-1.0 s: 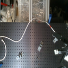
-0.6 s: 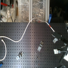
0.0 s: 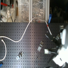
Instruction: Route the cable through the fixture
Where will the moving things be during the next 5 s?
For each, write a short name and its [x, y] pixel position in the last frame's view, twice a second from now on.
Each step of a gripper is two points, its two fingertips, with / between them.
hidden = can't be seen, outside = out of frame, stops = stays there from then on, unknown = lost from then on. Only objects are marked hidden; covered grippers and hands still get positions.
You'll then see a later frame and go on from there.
robot's right gripper: [56, 47]/[56, 46] [53, 48]/[54, 47] [53, 47]/[54, 47] [50, 47]/[50, 46] [53, 46]/[54, 45] [59, 42]/[60, 42] [57, 38]/[58, 37] [55, 37]/[55, 37] [55, 38]/[55, 37] [54, 38]/[54, 37] [51, 38]/[51, 38]

